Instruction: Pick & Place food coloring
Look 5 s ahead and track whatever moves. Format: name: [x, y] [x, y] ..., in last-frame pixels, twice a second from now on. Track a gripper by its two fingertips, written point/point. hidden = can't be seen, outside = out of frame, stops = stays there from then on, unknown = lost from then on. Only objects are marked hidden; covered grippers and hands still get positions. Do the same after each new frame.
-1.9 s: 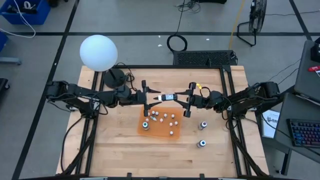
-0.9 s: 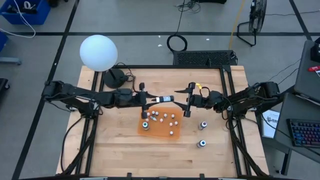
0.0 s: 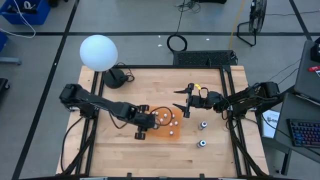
food coloring bottle with white cap: [202, 125] [202, 125] [202, 125] [202, 125] hidden [202, 125] hidden hidden hidden hidden [186, 114]
robot's left gripper: [150, 122]/[150, 126] [149, 128]/[149, 132] [151, 127]/[150, 135] [155, 123]/[153, 136] [140, 110]/[139, 122] [127, 102]/[128, 113] [126, 103]/[127, 113] [125, 99]/[127, 109] stops
robot's right gripper: [172, 102]/[174, 91] [172, 102]/[174, 91] [172, 102]/[174, 91] [173, 107]/[175, 96] [189, 122]/[191, 111] [203, 123]/[206, 114] [203, 127]/[206, 120] [202, 128]/[205, 121] [202, 126]/[204, 121] [197, 120]/[197, 116] [179, 112]/[179, 108]

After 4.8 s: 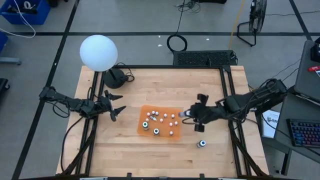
food coloring bottle with white cap: [186, 114] hidden [167, 120] stops
robot's right gripper: [188, 115]/[189, 111] [171, 116]/[171, 112] [167, 118]/[166, 115] [167, 118]/[166, 115] [167, 118]/[166, 114] [167, 118]/[166, 115] [167, 119]/[166, 116] [166, 119]/[165, 116] [167, 122]/[165, 114] [186, 130]/[187, 122] [203, 142]/[206, 135]

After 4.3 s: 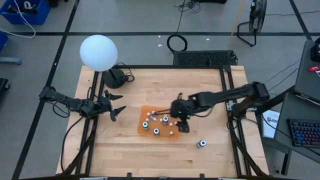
food coloring bottle with white cap: [201, 144] hidden hidden hidden hidden [182, 133] hidden hidden hidden hidden hidden
robot's right gripper: [174, 125]/[173, 117] [199, 135]/[202, 128] [203, 147]/[206, 141] [200, 146]/[203, 140] [201, 144]/[201, 140] [185, 134]/[185, 130] [170, 126]/[170, 122] [165, 127]/[164, 123] [167, 129]/[166, 126] [165, 132]/[163, 125] [173, 130]/[172, 120]

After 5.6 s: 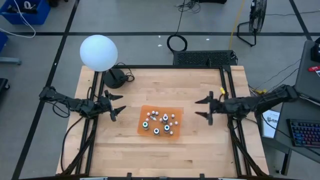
robot's right gripper: [194, 111]/[195, 102] [202, 104]/[203, 96] [199, 107]/[200, 98] stops

